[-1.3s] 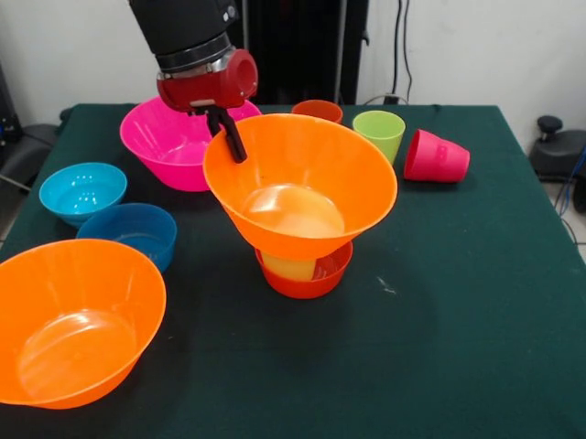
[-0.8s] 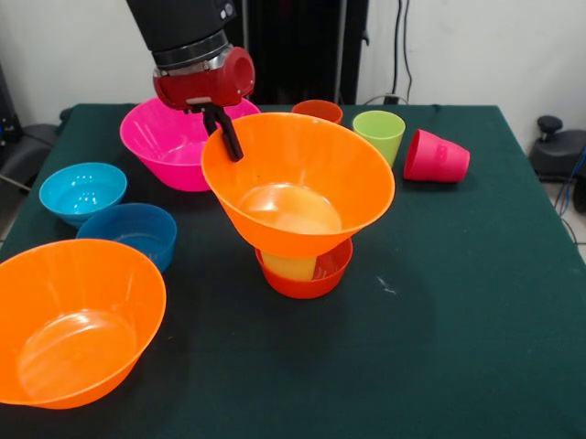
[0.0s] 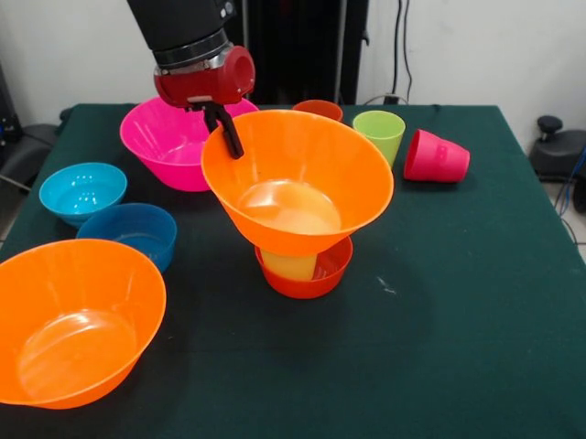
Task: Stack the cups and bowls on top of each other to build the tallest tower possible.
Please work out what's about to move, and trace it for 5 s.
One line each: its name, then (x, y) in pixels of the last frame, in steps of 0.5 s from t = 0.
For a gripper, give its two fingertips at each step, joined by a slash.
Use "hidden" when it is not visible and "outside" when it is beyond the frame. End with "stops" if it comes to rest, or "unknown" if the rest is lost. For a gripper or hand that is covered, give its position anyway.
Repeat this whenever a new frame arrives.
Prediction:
gripper: (235, 157)/(235, 157) (235, 155)/(235, 155) (238, 155)/(238, 155) (247, 150)/(247, 150) (247, 150)/(247, 150) (247, 150)/(247, 150) (248, 151)/(248, 151) (248, 151)/(248, 151) (248, 152)/(248, 152) (255, 152)/(241, 152) (262, 152)/(234, 153)

